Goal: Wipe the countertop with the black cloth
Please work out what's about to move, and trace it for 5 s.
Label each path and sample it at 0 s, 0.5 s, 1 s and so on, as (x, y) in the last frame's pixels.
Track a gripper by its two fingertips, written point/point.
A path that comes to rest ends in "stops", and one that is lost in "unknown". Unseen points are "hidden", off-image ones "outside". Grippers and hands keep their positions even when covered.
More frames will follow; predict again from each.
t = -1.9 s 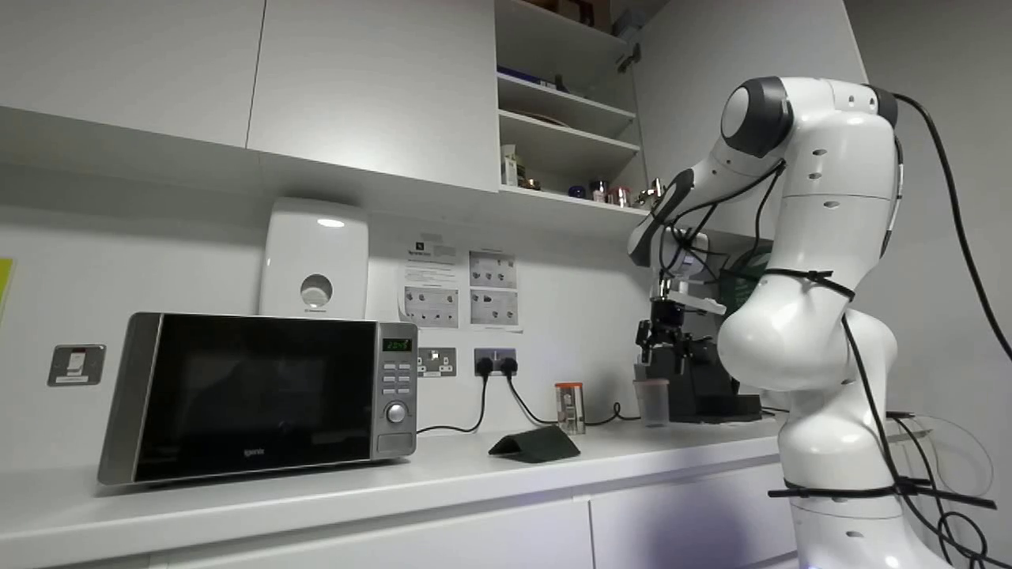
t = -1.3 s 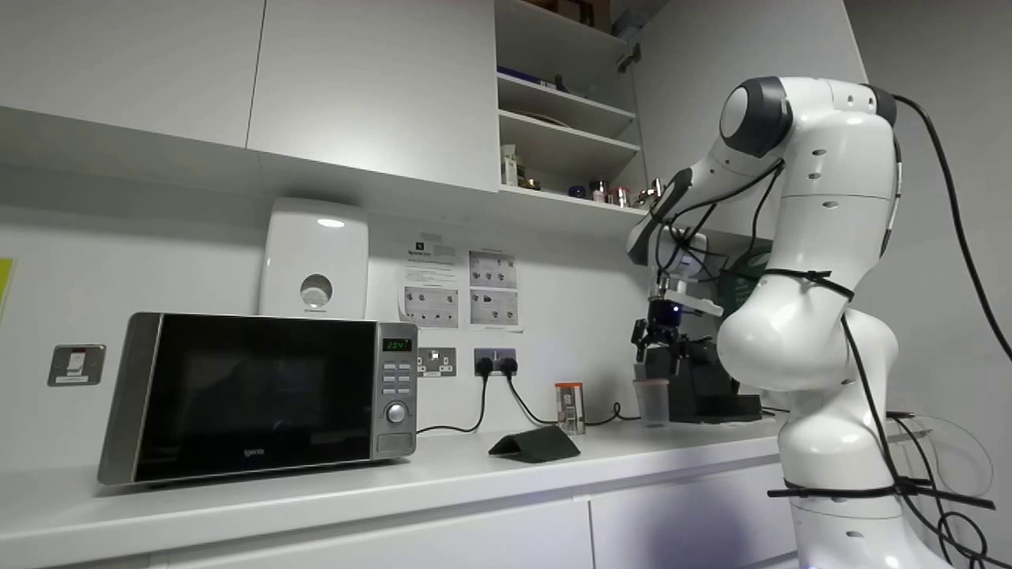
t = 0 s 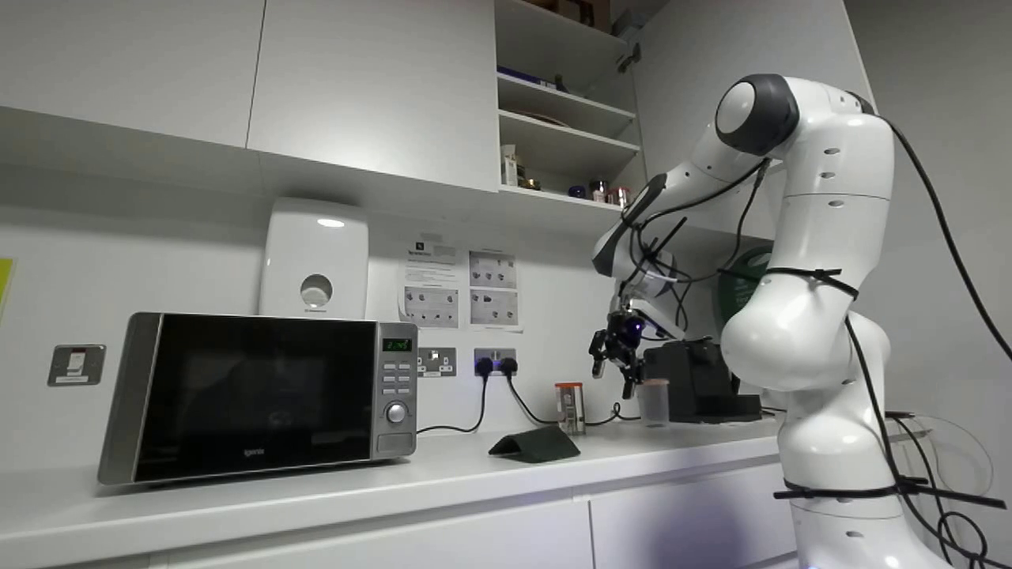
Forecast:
gripper: (626, 399)/(598, 380) (627, 400)/(600, 381) (617, 414)/(590, 390) (604, 432)/(579, 404) (591, 440)/(566, 411) (577, 438)/(552, 408) (559, 435)/(538, 402) (553, 434)/(534, 398) (549, 433)/(535, 406) (546, 424)/(543, 419) (554, 427)/(553, 425)

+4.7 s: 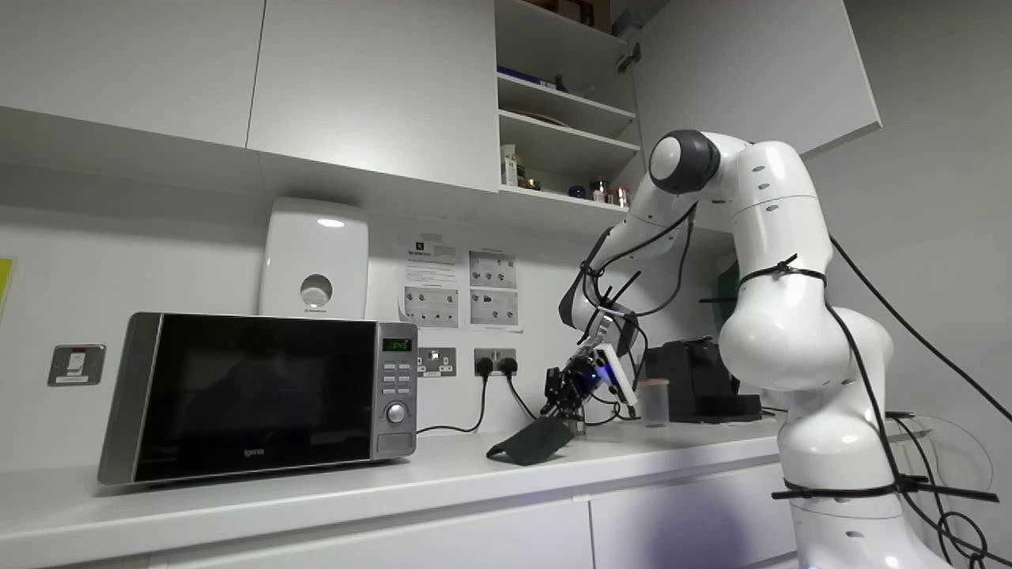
black cloth: (533, 441) (551, 444) (581, 437) (612, 435) (632, 441) (645, 440) (655, 438) (665, 435) (625, 439) (581, 443) (597, 440)
gripper: (545, 422)/(545, 420) (563, 430)/(563, 429) (592, 421)/(591, 420) (623, 421)/(622, 421) (645, 435)/(644, 435) (670, 439)/(669, 440) (703, 436)/(702, 436) (683, 428)/(682, 428) (640, 434)/(639, 435) (599, 441)/(598, 441) (581, 442)/(580, 443)

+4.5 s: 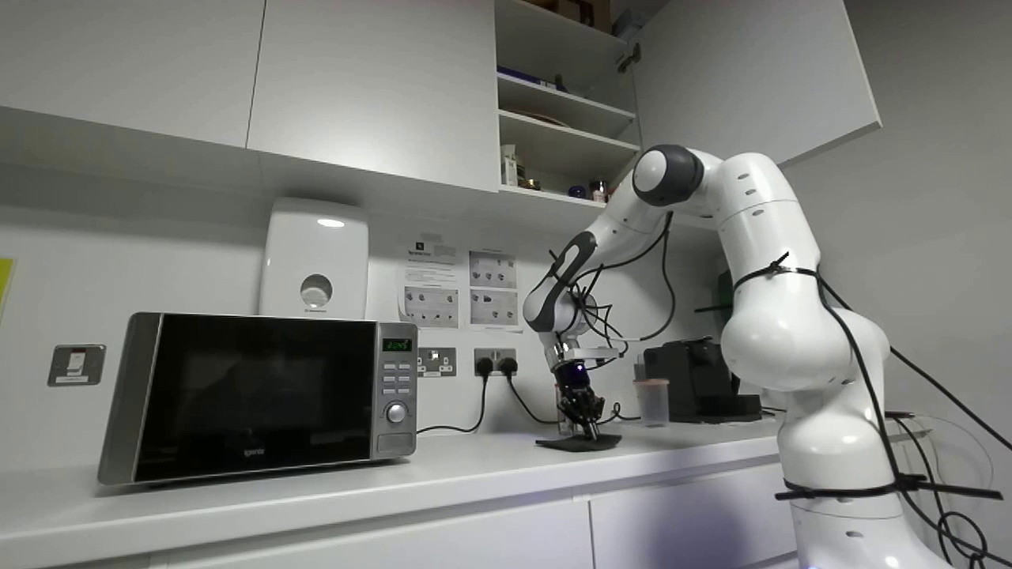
black cloth: (579, 443) (598, 440) (617, 438) (631, 436) (622, 438) (590, 440) (563, 440) (542, 438) (528, 435) (536, 439) (550, 443)
gripper: (597, 441)/(596, 441) (581, 442)/(580, 442) (616, 438)/(615, 438) (655, 433)/(654, 433) (647, 434)/(646, 434) (606, 439)/(605, 439) (576, 433)/(575, 433) (559, 437)/(558, 438) (541, 426)/(540, 426) (566, 434)/(553, 433) (604, 440)/(577, 435)

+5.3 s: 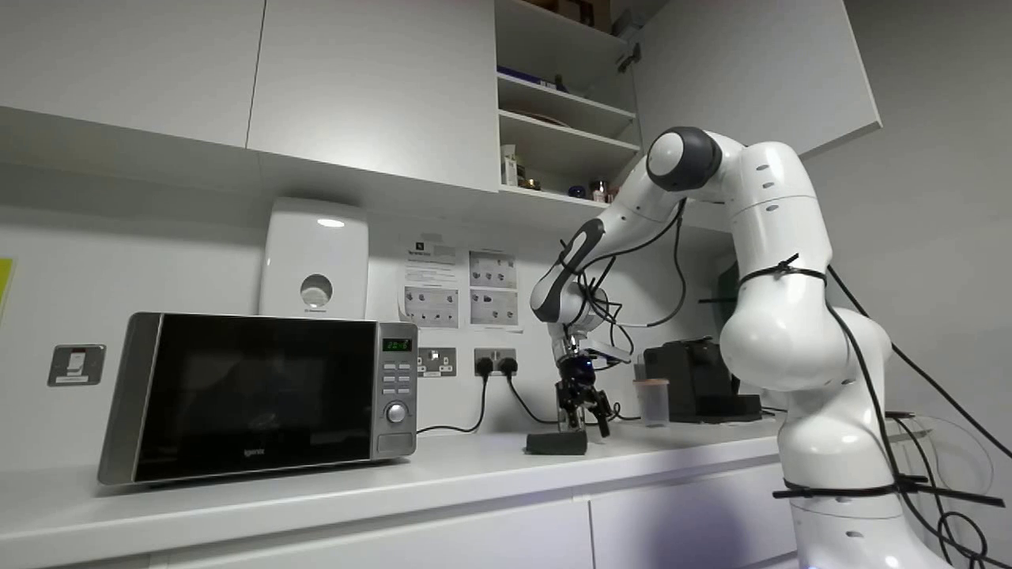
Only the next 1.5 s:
gripper: (606, 436)/(580, 431) (598, 421)/(573, 416) (590, 418)/(566, 413) (590, 418)/(566, 413)

